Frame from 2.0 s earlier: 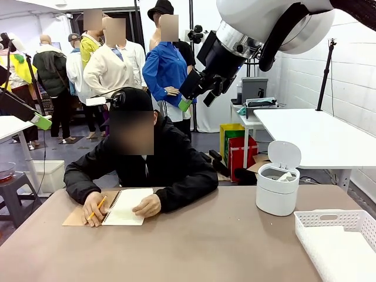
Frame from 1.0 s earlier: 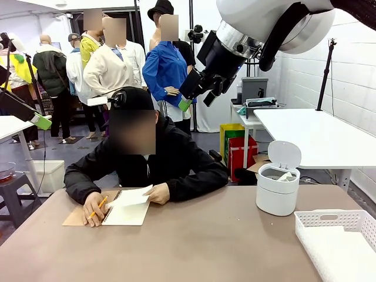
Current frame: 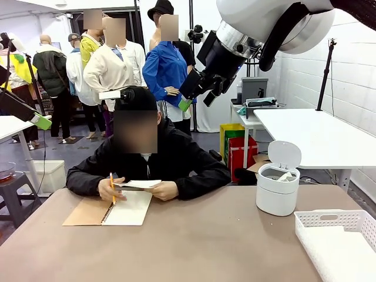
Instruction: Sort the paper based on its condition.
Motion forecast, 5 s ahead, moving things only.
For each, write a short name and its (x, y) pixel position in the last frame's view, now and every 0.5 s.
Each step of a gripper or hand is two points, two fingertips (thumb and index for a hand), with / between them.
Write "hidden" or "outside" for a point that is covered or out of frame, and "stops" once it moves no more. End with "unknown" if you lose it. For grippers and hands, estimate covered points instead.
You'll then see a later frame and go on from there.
white notebook sheet: (137, 184) (136, 182) (143, 180) (172, 177) (191, 174) (193, 173) (195, 173) (196, 172) stops
orange pencil: (113, 189) (115, 186) (103, 186) (102, 184) (102, 184) stops
hand on the left: (124, 179)/(126, 199) (119, 183)/(129, 190) (109, 180)/(115, 188) (108, 179)/(117, 187) (109, 180)/(118, 187) (113, 182)/(117, 187) (117, 184)/(116, 187) (121, 186)/(115, 187) stops
hand on the right: (150, 187)/(145, 190) (152, 185)/(143, 190) (164, 174)/(153, 187) (180, 177)/(168, 185) (191, 177)/(177, 183) (191, 177)/(178, 182) stops
robot's right gripper: (205, 105)/(182, 108) (205, 105)/(182, 108) (205, 105)/(182, 108) (205, 105)/(182, 108) (205, 105)/(182, 108) (205, 105)/(182, 108) (216, 128)/(191, 121) (231, 150)/(208, 136) (231, 150)/(207, 136) (236, 169)/(216, 149) (228, 183)/(210, 161)

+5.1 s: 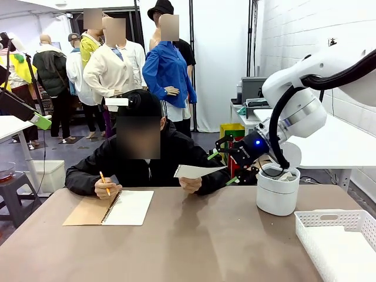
white notebook sheet: (198, 172) (199, 171) (199, 172) (199, 173) (200, 170) (205, 151) (230, 132) (257, 121) (291, 140) (325, 159) (346, 171)
orange pencil: (105, 184) (105, 184) (105, 184) (105, 184) (105, 185) (107, 186) (116, 189) (122, 191) (120, 190) (118, 189) (117, 188)
hand on the left: (122, 186)/(116, 187) (122, 186)/(116, 187) (122, 186)/(116, 187) (122, 186)/(116, 187) (122, 186)/(117, 187) (122, 187)/(118, 188) (124, 189)/(123, 193) (125, 190)/(126, 197) (123, 189)/(124, 195) (121, 188)/(122, 193) (120, 186)/(121, 192)
hand on the right: (193, 176)/(180, 179) (193, 175)/(180, 179) (193, 175)/(180, 179) (193, 176)/(181, 179) (192, 176)/(181, 179) (184, 178)/(175, 182) (164, 188)/(158, 195) (149, 195)/(145, 203) (149, 186)/(142, 193) (149, 178)/(139, 184) (147, 167)/(133, 169)
robot's right gripper: (225, 185)/(208, 162) (216, 186)/(201, 163) (208, 183)/(201, 172) (204, 178)/(204, 177) (204, 173)/(203, 172) (208, 144)/(208, 144) (231, 127)/(231, 127) (263, 109)/(263, 109) (309, 125)/(308, 125) (348, 155)/(347, 155) (360, 169)/(360, 169)

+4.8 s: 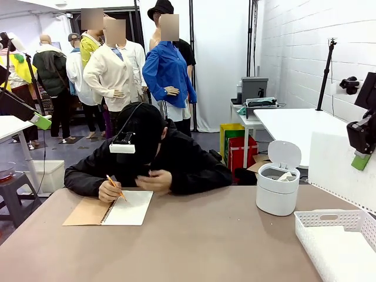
white notebook sheet: (346, 170) (346, 171) (346, 184) (349, 208) (349, 220) (345, 221) (341, 225) (338, 231) (337, 237) (342, 243) (344, 251)
hand on the left: (120, 187)/(121, 192) (120, 186)/(121, 191) (121, 186)/(122, 191) (121, 187)/(122, 192) (121, 188)/(123, 193) (122, 188)/(123, 193) (124, 189)/(125, 194) (126, 189)/(128, 194) stops
hand on the right: (149, 173)/(137, 178) (143, 158)/(128, 156) (140, 151)/(125, 148) (141, 153)/(128, 149) (143, 164)/(134, 163) (146, 189)/(141, 196) (148, 199)/(143, 209) stops
robot's right gripper: (360, 169)/(360, 169) (359, 168)/(359, 168) (355, 184)/(355, 184) (361, 202)/(361, 202) (360, 225)/(360, 225) (348, 215)/(348, 215) (340, 222)/(340, 222) (337, 230)/(337, 230) (344, 236)/(332, 233) (368, 241)/(336, 238) outside/(355, 238)

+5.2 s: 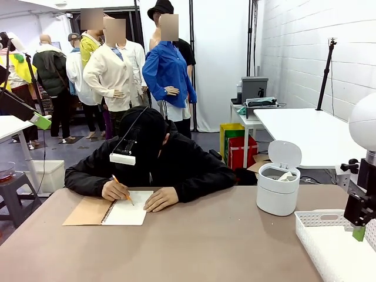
orange pencil: (123, 190) (124, 189) (123, 189) (121, 187) (123, 188) (121, 187) (121, 188) (121, 187) (121, 187) (116, 189) (105, 195)
hand on the left: (127, 190)/(129, 195) (128, 188)/(130, 193) (128, 189)/(129, 193) (126, 187)/(127, 192) (127, 187)/(129, 192) (126, 187)/(128, 193) (125, 188)/(126, 194) (126, 187)/(127, 193) (126, 187)/(128, 192) (122, 189)/(122, 195) (113, 195)/(111, 201)
hand on the right: (149, 199)/(144, 209) (149, 199)/(144, 209) (149, 199)/(144, 209) (149, 199)/(144, 209) (149, 199)/(144, 209) (149, 199)/(144, 209) (149, 199)/(144, 209) (149, 199)/(144, 209) (149, 199)/(144, 209) (145, 202)/(141, 211) (136, 207)/(134, 218)
robot's right gripper: outside/(360, 240) outside/(353, 226) outside/(353, 226) outside/(346, 226) (324, 198)/(299, 206) (271, 166)/(249, 170) (242, 132)/(222, 136) (230, 119)/(209, 123) (225, 115)/(205, 119) stops

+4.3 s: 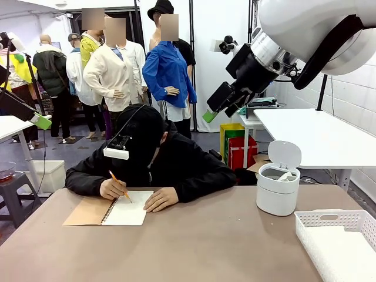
white notebook sheet: (129, 207) (129, 207) (129, 207) (129, 207) (129, 207) (130, 205) (130, 200) (131, 198) (135, 194) (132, 193) (124, 187)
orange pencil: (120, 187) (109, 192) (98, 198) (93, 200) (94, 200) (98, 203) (100, 206) (100, 206) (100, 201) (100, 192) (99, 189)
hand on the left: (125, 187)/(127, 192) (116, 192)/(115, 198) (108, 198)/(104, 205) (104, 200)/(100, 207) (104, 203)/(100, 209) (106, 209)/(101, 213) (106, 208)/(99, 214) (107, 209)/(99, 214) (108, 205)/(103, 211) (111, 195)/(109, 202) (109, 187)/(108, 193)
hand on the right: (149, 199)/(144, 209) (140, 205)/(137, 215) (131, 211)/(129, 222) (129, 211)/(126, 221) (129, 210)/(127, 218) (130, 209)/(131, 213) (134, 208)/(139, 210) (138, 204)/(143, 205) (142, 201)/(147, 201) (146, 194)/(147, 197) (149, 178)/(142, 189)
robot's right gripper: (226, 116)/(206, 120) (226, 116)/(206, 120) (226, 116)/(206, 120) (217, 115)/(196, 120) (214, 113)/(192, 118) stops

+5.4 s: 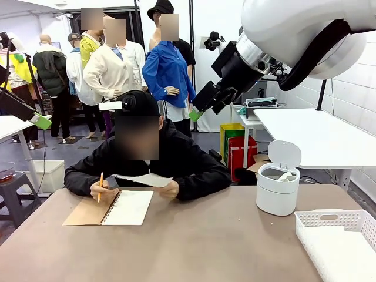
white notebook sheet: (143, 180) (177, 175) (180, 175) (181, 174) (182, 174) (183, 173) stops
orange pencil: (100, 187) (106, 189) (106, 189) (107, 189) (107, 189) (107, 189) (108, 189) (108, 189) (109, 187) (113, 188) (117, 190)
hand on the left: (107, 185)/(117, 192) (113, 187)/(122, 192) (113, 187)/(122, 191) (114, 187)/(122, 190) (115, 187)/(123, 190) (115, 187)/(123, 190) (115, 187)/(123, 190) (115, 187)/(123, 190) (115, 188)/(123, 192) (117, 189)/(123, 195) (122, 190)/(124, 197)
hand on the right: (161, 182)/(152, 187) (184, 180)/(172, 185) (185, 179)/(173, 184) (186, 179)/(173, 184) stops
robot's right gripper: (214, 113)/(192, 118) (214, 113)/(192, 118) (214, 113)/(192, 118) (217, 117)/(195, 121) (244, 153)/(218, 147) (244, 172)/(221, 153) (242, 172)/(220, 152) (240, 175)/(222, 151) (223, 182)/(213, 157) (212, 181)/(206, 155) (201, 184)/(195, 157)

